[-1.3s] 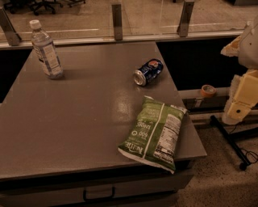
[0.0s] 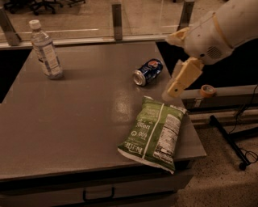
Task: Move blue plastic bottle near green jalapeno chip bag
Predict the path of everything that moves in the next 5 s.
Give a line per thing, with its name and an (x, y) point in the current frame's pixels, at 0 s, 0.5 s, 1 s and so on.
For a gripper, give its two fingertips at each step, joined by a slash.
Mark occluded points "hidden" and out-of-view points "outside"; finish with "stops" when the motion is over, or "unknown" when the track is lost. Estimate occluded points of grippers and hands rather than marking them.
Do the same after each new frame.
clear plastic bottle with blue label: (47, 53) (47, 53) (47, 53) (47, 53) (47, 53) (47, 53) (47, 53) (47, 53) (46, 53) (45, 53) (40, 57)
robot gripper: (166, 97)/(166, 39) (139, 88)/(143, 34) (126, 82)/(129, 31) (112, 80)/(119, 29) (97, 77)/(107, 29) (81, 73)/(94, 29) (70, 69)/(84, 29) (60, 64)/(74, 30) (49, 57)/(68, 30) (40, 67)/(59, 42) (33, 68)/(44, 51)

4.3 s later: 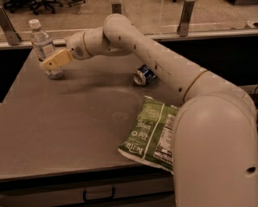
clear plastic bottle with blue label: (46, 52) (42, 55) (35, 57) (29, 57) (35, 58) (52, 61) (81, 68) (88, 74) (93, 65) (113, 54) (123, 48)
robot gripper: (42, 66)/(64, 39) (36, 68)/(49, 48) (30, 66)/(39, 51) (27, 63)/(34, 51) (32, 63)/(38, 53) (49, 67)/(55, 57) (82, 76)/(87, 68) (112, 84)/(114, 80) (125, 87)/(127, 83) (128, 93)/(137, 83) (121, 105)/(150, 77)

